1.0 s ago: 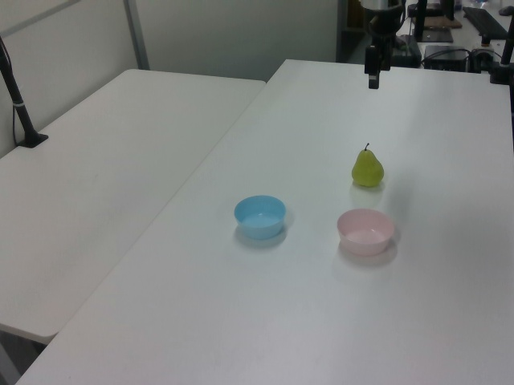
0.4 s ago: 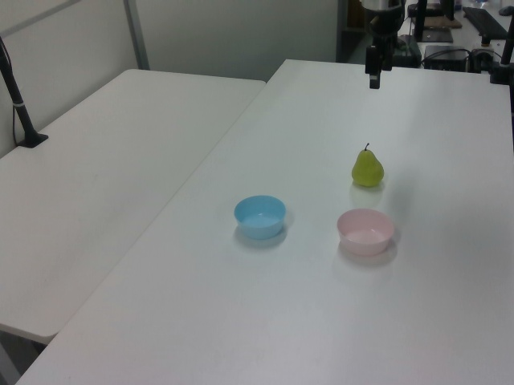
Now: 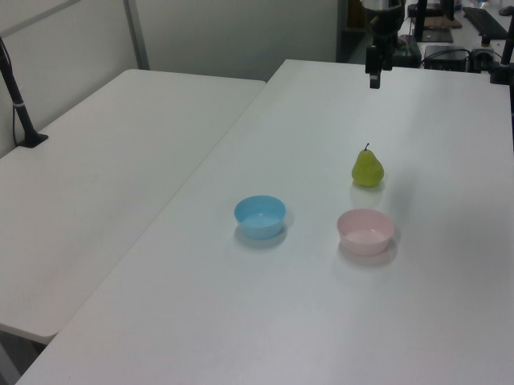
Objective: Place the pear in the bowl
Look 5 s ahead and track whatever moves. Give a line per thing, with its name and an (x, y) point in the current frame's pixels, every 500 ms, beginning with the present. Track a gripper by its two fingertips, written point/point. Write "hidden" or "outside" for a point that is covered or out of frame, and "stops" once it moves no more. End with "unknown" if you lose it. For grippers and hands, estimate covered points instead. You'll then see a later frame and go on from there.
green pear: (368, 169) (368, 169) (368, 170) (369, 172) (369, 139) (363, 145) (363, 179) (358, 214) (361, 226) stops
gripper: (388, 71)/(376, 88) (375, 105)/(367, 124) (366, 144)/(362, 164) (366, 165)/(365, 183) (365, 146)/(365, 160) (358, 134)/(357, 147) (357, 175)/(360, 191) (352, 210)/(354, 228) (350, 209)/(352, 236) (359, 156)/(358, 179) (376, 95)/(366, 112)

